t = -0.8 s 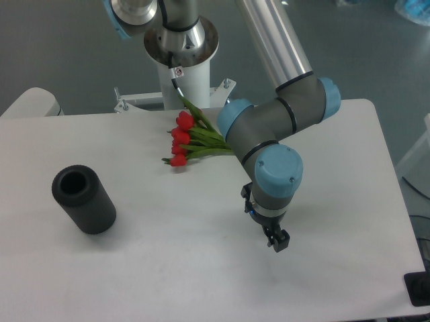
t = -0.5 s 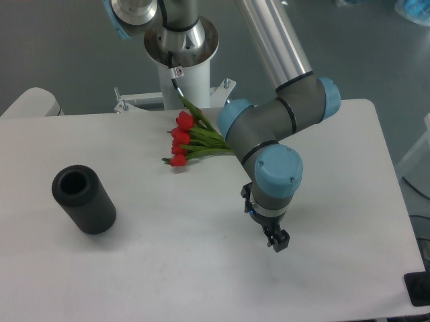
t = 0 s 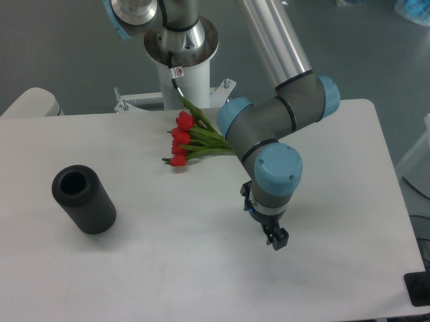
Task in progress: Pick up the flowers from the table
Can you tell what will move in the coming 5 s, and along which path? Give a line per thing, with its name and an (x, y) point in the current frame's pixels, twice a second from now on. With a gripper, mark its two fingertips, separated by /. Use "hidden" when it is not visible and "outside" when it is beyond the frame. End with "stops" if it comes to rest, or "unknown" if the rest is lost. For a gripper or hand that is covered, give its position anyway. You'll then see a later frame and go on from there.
bouquet of red tulips: (212, 143) (212, 143) (212, 143) (212, 143) (212, 143) (212, 143) (212, 142) (215, 143) (225, 150) (238, 164) (243, 188)
gripper: (270, 241)/(251, 210) (263, 227)/(244, 196) (255, 200)/(244, 168) (244, 181)/(241, 150) (234, 165)/(235, 135) (224, 158)/(226, 129) (218, 152)/(220, 131) (219, 149)/(220, 141) (231, 155)/(231, 149) (247, 166)/(246, 160) (250, 189)/(247, 184)

